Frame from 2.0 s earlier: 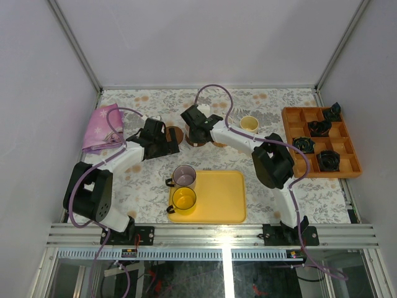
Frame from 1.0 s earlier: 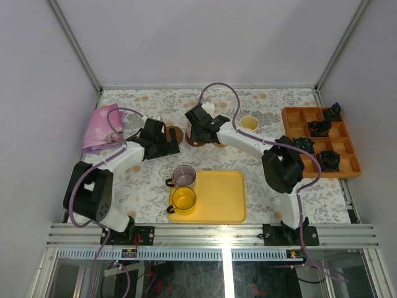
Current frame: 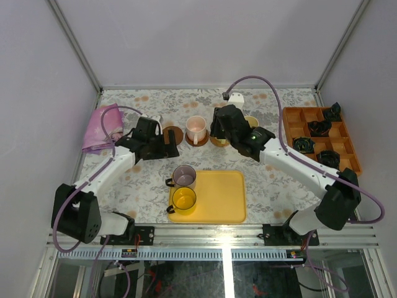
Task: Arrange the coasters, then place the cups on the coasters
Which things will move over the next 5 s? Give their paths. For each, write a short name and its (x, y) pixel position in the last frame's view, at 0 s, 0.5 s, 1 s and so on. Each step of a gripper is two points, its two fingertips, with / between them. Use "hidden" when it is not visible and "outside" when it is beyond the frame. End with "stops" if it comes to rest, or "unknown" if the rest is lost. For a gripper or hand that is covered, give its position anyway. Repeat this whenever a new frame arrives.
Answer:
purple mug with black handle: (184, 178) (184, 178) (184, 178) (184, 178) (194, 176) (203, 176) (203, 178) (203, 178) (203, 178) (208, 177) (210, 177)
robot's left gripper: (159, 156)/(179, 154) (163, 164)/(181, 168) (161, 168)/(177, 175) (173, 172)/(176, 173) (183, 172)/(184, 172) (191, 167)/(205, 172) (187, 162)/(202, 173) (177, 164)/(190, 178) (178, 170)/(188, 182) (189, 174)/(196, 182) (195, 181)/(198, 185)
robot's right gripper: (212, 126)/(219, 126) (221, 129)/(228, 129) (227, 132)/(234, 132) (228, 134)/(235, 134) (228, 136)/(235, 136) (227, 138)/(235, 138) (227, 139)/(235, 139) (227, 140)/(235, 140) (228, 141)/(235, 141) (228, 143)/(235, 143) (227, 145)/(234, 144)

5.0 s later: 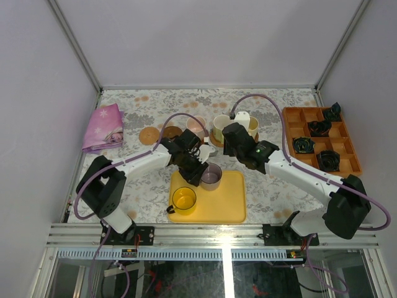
purple mug with black handle: (210, 177) (210, 175) (203, 158) (180, 129) (160, 120) (165, 125) (168, 128) stops
robot's left gripper: (195, 181)/(198, 185) (199, 183)/(200, 185) (194, 169)/(195, 171) (177, 140)/(179, 141) (156, 133)/(158, 133) (164, 136)/(166, 136) (166, 139)/(168, 139) (167, 140)/(169, 140) (167, 140)/(169, 140) (163, 139)/(173, 139) (157, 140)/(171, 139)

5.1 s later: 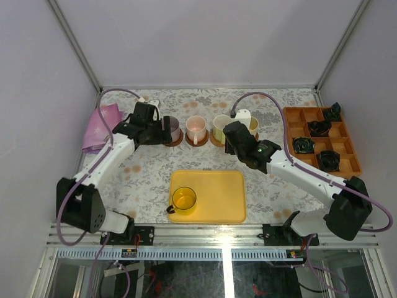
yellow mug with black handle: (184, 201) (184, 201) (184, 201) (185, 200) (187, 199) (193, 192) (200, 185) (200, 184) stops
robot's left gripper: (155, 141)/(172, 140) (165, 174)/(184, 177) (161, 197)/(179, 199) (156, 205)/(176, 206) (158, 206)/(178, 207) (164, 200)/(183, 203) (168, 192)/(187, 197) (175, 180)/(193, 189) (179, 183)/(194, 193) (184, 190)/(196, 197) (185, 188)/(195, 193)
robot's right gripper: (229, 142)/(235, 142) (218, 152)/(224, 150) (197, 172)/(205, 165) (188, 188)/(195, 179) (194, 194)/(199, 187) (200, 183)/(204, 179) (207, 176)/(209, 174) (208, 170)/(218, 163) (235, 143)/(248, 142) (240, 135)/(254, 135) (240, 136)/(255, 135)

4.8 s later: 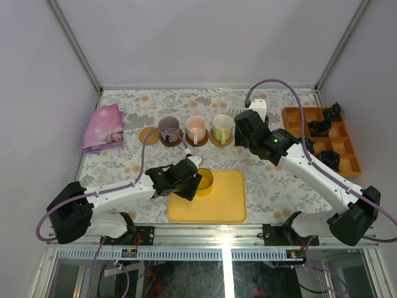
yellow mug with black handle: (202, 183) (202, 181) (201, 179) (200, 157) (164, 123) (138, 114) (145, 123) (145, 123) (145, 126) (146, 129) (146, 130)
robot's left gripper: (184, 189)/(194, 194) (188, 188)/(197, 193) (192, 190)/(194, 191) (191, 172)/(193, 173) (162, 139)/(165, 139) (137, 129)/(140, 129) (143, 135)/(146, 134) (142, 135)/(145, 135) (144, 139)/(146, 139) stops
robot's right gripper: (241, 136)/(255, 135) (239, 136)/(254, 136) (237, 138)/(252, 137) (236, 134)/(250, 134) (243, 124)/(256, 124) (257, 113)/(271, 114) (260, 113)/(273, 114) (257, 114)/(270, 114) (254, 114)/(267, 115) (252, 115)/(265, 115) (251, 115)/(263, 116)

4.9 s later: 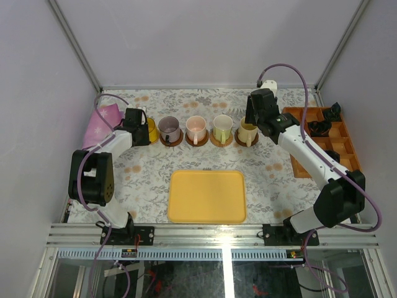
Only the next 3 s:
robot's left gripper: (144, 142)/(146, 142) (139, 141)/(149, 140) (135, 140)/(148, 139) (119, 130)/(141, 125) (86, 136)/(105, 121) (87, 142)/(104, 126) (87, 146)/(104, 130)
robot's right gripper: (251, 115)/(263, 116) (250, 115)/(262, 116) (249, 115)/(262, 116) (265, 114)/(278, 116) (302, 114)/(317, 123) (302, 117)/(319, 128) (301, 119)/(320, 131)

